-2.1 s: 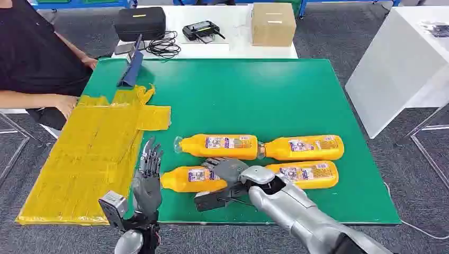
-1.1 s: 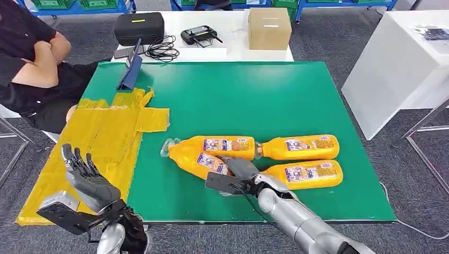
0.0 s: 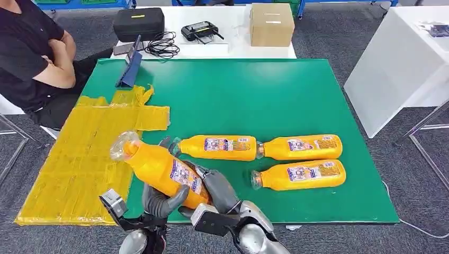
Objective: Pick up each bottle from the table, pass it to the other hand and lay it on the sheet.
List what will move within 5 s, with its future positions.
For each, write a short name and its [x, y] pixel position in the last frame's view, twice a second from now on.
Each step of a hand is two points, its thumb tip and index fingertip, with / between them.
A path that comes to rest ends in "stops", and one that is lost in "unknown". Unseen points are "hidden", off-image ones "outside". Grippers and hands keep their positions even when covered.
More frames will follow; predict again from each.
orange detergent bottle: [164, 172] [143, 174] [122, 176] [111, 178] [114, 175] [132, 165] [148, 161] [148, 162] [143, 158] [147, 155] [149, 156]
left robot hand: [187, 188]/[169, 140] [170, 188]/[150, 144] [153, 187]/[131, 148] [140, 184]/[115, 150] [141, 180]/[122, 156] [152, 175]/[145, 153] [157, 174]/[159, 140] [157, 177]/[161, 142] [152, 174]/[148, 139] [151, 164]/[150, 133] [145, 157]/[152, 127]
right robot hand: [181, 209]/[182, 161] [167, 206]/[159, 159] [154, 203]/[135, 158] [143, 203]/[127, 155] [148, 198]/[142, 147] [188, 186]/[187, 137] [234, 176]/[237, 130] [240, 167]/[242, 122] [245, 157]/[247, 118] [239, 155]/[239, 117] [232, 161]/[230, 125]
person's right hand: [53, 41]/[60, 44] [54, 41]/[60, 43] [55, 40]/[61, 42] [55, 40]/[61, 42] [58, 40]/[64, 42] [59, 40]/[66, 42] [56, 40]/[62, 42] [56, 40]/[62, 42] [56, 40]/[62, 42] [56, 35]/[61, 32] [87, 63]/[89, 66]
person's left hand: [48, 60]/[43, 56] [50, 60]/[44, 56] [51, 60]/[45, 57] [51, 60]/[45, 57] [54, 60]/[48, 56] [55, 59]/[49, 56] [52, 60]/[46, 57] [52, 60]/[46, 57] [52, 60]/[46, 57] [49, 61]/[40, 61] [64, 62]/[62, 65]

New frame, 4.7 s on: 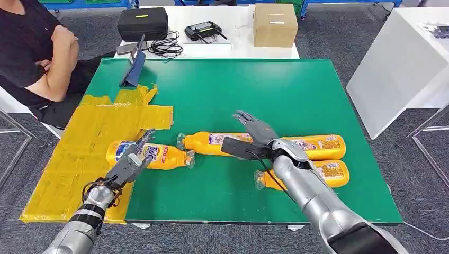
orange detergent bottle: [149, 156] [149, 156] [136, 152] [116, 145] [95, 138] [60, 133] [59, 89] [87, 46] [121, 42] [155, 39] [162, 38]
orange detergent bottle: [220, 144] [221, 145] [225, 146] [231, 146] [237, 147] [232, 124] [185, 138] [140, 166] [138, 172] [137, 178] [134, 172]
orange detergent bottle: [302, 148] [304, 148] [306, 148] [308, 148] [310, 148] [313, 147] stops
left robot hand: [151, 159]/[154, 131] [141, 156]/[151, 125] [139, 152]/[152, 121] [141, 148]/[157, 117] [143, 143]/[161, 113] [144, 151]/[156, 121] [152, 170]/[157, 129] [160, 186]/[159, 138] [159, 190]/[158, 150] [158, 194]/[156, 162] [148, 188]/[143, 156]
right robot hand: [235, 154]/[234, 116] [230, 166]/[228, 131] [231, 170]/[230, 138] [236, 169]/[237, 141] [241, 167]/[243, 144] [231, 155]/[245, 130] [196, 173]/[205, 138] [166, 198]/[163, 157] [164, 202]/[160, 163] [161, 205]/[158, 169] [192, 198]/[192, 156]
person's right hand: [56, 32]/[60, 26] [107, 84]/[109, 93] [124, 109]/[125, 124] [119, 117]/[118, 131] [113, 125]/[112, 139] [76, 120]/[71, 138] [52, 69]/[52, 78] [62, 20]/[69, 20] [100, 17]/[107, 19] [138, 15]/[146, 19] [132, 26]/[140, 31]
person's left hand: [46, 62]/[37, 63] [76, 63]/[79, 66] [89, 65]/[97, 68] [90, 67]/[99, 69] [92, 70]/[100, 71] [89, 66]/[98, 68] [87, 62]/[96, 65] [88, 61]/[97, 63] outside outside outside

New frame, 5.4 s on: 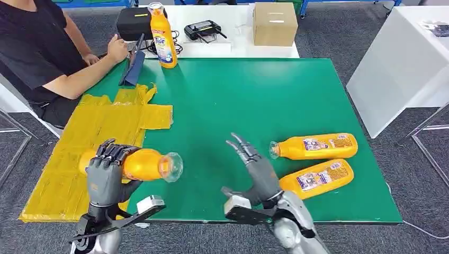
orange detergent bottle: [130, 164] [122, 167] [124, 157] [128, 155] [129, 154] [131, 150] [109, 144] [81, 137] [74, 118] [98, 81] [123, 44]
orange detergent bottle: [308, 181] [308, 181] [308, 181] [308, 181] [308, 181] [333, 197] [309, 182] [272, 160] [241, 148] [220, 154] [199, 160]
left robot hand: [139, 182]/[131, 147] [134, 180]/[133, 145] [142, 171]/[131, 135] [139, 153]/[121, 117] [127, 142]/[99, 104] [129, 132]/[100, 95] [135, 136]/[121, 101] [140, 144]/[145, 111] [153, 151]/[163, 120] [175, 157]/[170, 128] [197, 164]/[177, 137]
right robot hand: [222, 189]/[227, 142] [282, 191]/[283, 143] [314, 188]/[306, 143] [320, 188]/[312, 152] [312, 197]/[307, 164] [337, 213]/[338, 183] [310, 201]/[319, 172] [269, 182]/[284, 153] [234, 173]/[254, 145] [212, 178]/[230, 152] [190, 183]/[206, 159]
person's right hand: [117, 37]/[126, 43] [117, 37]/[127, 43] [117, 37]/[127, 43] [108, 50]/[117, 51] [131, 120]/[135, 129] [144, 135]/[153, 147] [128, 132]/[134, 144] [106, 128]/[106, 140] [96, 108]/[94, 119] [102, 63]/[106, 71] [108, 19]/[118, 24]

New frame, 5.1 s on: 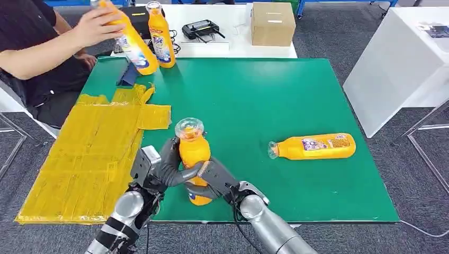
orange detergent bottle: [128, 36] [156, 47] [159, 46] stops
orange detergent bottle: [195, 161] [196, 163] [165, 135] [122, 163] [124, 160] [126, 158] [126, 158] [118, 156] [59, 149] [43, 92] [108, 66]
orange detergent bottle: [314, 147] [314, 147] [314, 147] [314, 147] [314, 147] [314, 147] [314, 147] [315, 148] [322, 161] [325, 168] [297, 141]
left robot hand: [201, 165]/[178, 138] [203, 165]/[182, 138] [175, 146]/[159, 119] [149, 173]/[154, 142] [161, 173]/[160, 139] [167, 167]/[167, 132] [154, 147]/[169, 118] [152, 143]/[170, 113] [155, 134]/[175, 104] [157, 130]/[180, 99] [158, 139]/[178, 107]
right robot hand: [185, 185]/[201, 160] [184, 185]/[202, 160] [224, 176]/[227, 140] [316, 151]/[303, 126] [330, 154]/[323, 119] [342, 159]/[338, 117] [338, 164]/[332, 126] [335, 170]/[325, 133] [339, 182]/[328, 152] [339, 181]/[332, 159] [292, 163]/[304, 146]
person's right hand: [109, 10]/[121, 15] [149, 27]/[161, 30] [154, 30]/[166, 34] [118, 31]/[126, 34] [113, 41]/[122, 43] [106, 60]/[114, 64] [109, 108]/[114, 118] [124, 134]/[126, 145] [80, 134]/[78, 150] [29, 68]/[37, 76] [96, 45]/[107, 48]

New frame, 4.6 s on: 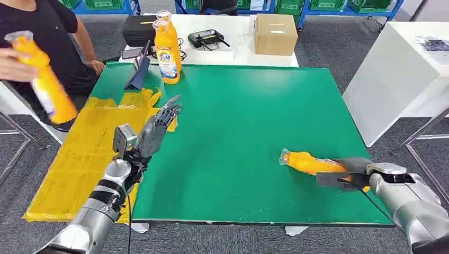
orange detergent bottle: [44, 79] [124, 63] [156, 56] stops
orange detergent bottle: [326, 169] [289, 135] [219, 140] [182, 157] [181, 165] [182, 166] [183, 164] stops
left robot hand: [158, 129]/[180, 98] [158, 141]/[178, 109] [175, 161]/[184, 117] [187, 173]/[189, 121] [190, 177]/[188, 123] [193, 180]/[191, 139] [195, 181]/[195, 142] stops
right robot hand: [338, 180]/[333, 160] [281, 159]/[297, 143] [215, 175]/[236, 153] [184, 196]/[202, 168] [179, 202]/[196, 174] [180, 202]/[197, 172] [185, 200]/[199, 168] stops
person's right hand: [21, 51]/[31, 57] [114, 43]/[126, 46] [129, 34]/[139, 36] [116, 33]/[124, 35] [119, 38]/[126, 41] stops
person's left hand: [92, 69]/[99, 74] outside [91, 63]/[96, 66] [90, 62]/[95, 65] stops

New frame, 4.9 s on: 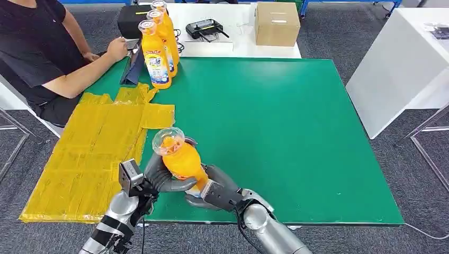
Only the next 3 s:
orange detergent bottle: [183, 163] [183, 163] [163, 158] [160, 160] [160, 160] [144, 162] [130, 164]
left robot hand: [196, 181]/[196, 142] [196, 181]/[196, 142] [177, 175]/[191, 145] [180, 173]/[183, 142] [180, 173]/[183, 142] [164, 174]/[168, 144] [152, 175]/[156, 146]
right robot hand: [187, 198]/[199, 165] [187, 198]/[199, 165] [229, 184]/[232, 137] [249, 175]/[239, 138] [252, 173]/[239, 137] stops

